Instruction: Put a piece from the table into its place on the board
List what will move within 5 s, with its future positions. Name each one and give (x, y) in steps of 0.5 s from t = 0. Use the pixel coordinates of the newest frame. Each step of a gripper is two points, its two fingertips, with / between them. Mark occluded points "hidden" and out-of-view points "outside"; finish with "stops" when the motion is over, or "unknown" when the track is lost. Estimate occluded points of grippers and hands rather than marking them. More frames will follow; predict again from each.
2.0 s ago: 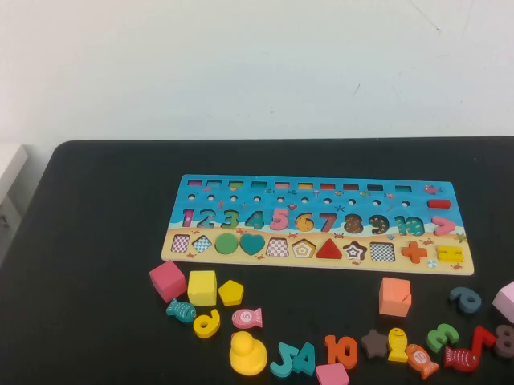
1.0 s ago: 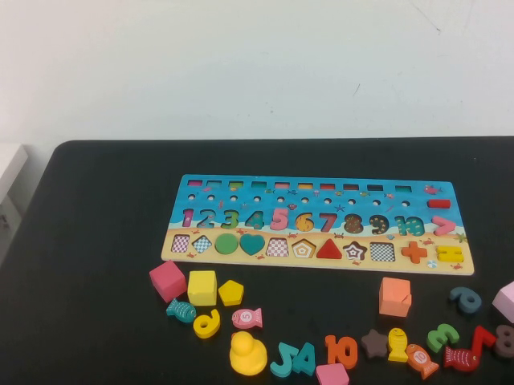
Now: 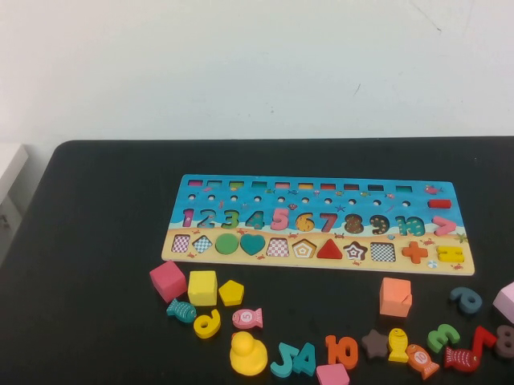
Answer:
yellow pentagon piece: (231, 293) (231, 293) (231, 293) (231, 293) (231, 293) (231, 293) (231, 293) (231, 293) (233, 293) (252, 280) (275, 262)
robot's left gripper: outside outside outside (178, 263)/(178, 263) (246, 274)/(250, 274) (242, 293)/(271, 296) (225, 297)/(255, 299) (224, 293)/(255, 293) (225, 298)/(255, 298) (230, 296)/(252, 297) (249, 253)/(270, 255)

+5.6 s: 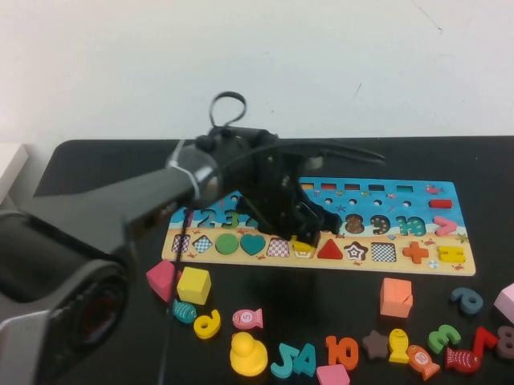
robot's left gripper: (299, 243)/(319, 246) (306, 249)/(326, 252) (302, 248)/(322, 253) (302, 248)/(322, 253) (302, 249)/(321, 255) (304, 251)/(323, 257) (294, 253)/(324, 262) (298, 234)/(326, 242) (315, 240)/(315, 240) (316, 250)/(316, 250) (303, 213)/(303, 213)

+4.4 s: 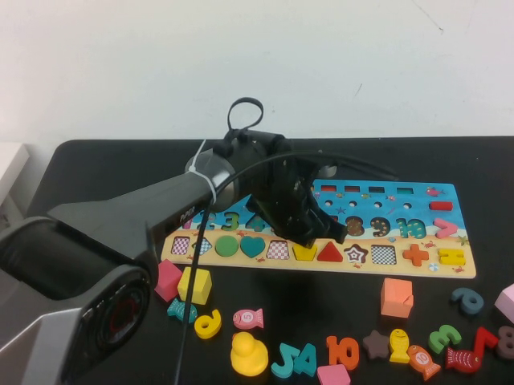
robot's left gripper: (317, 249)/(317, 249) (317, 229)/(317, 229) (229, 24)/(229, 24) (58, 31)/(58, 31) (6, 284)/(6, 284) outside outside (0, 383)/(1, 383) outside stops

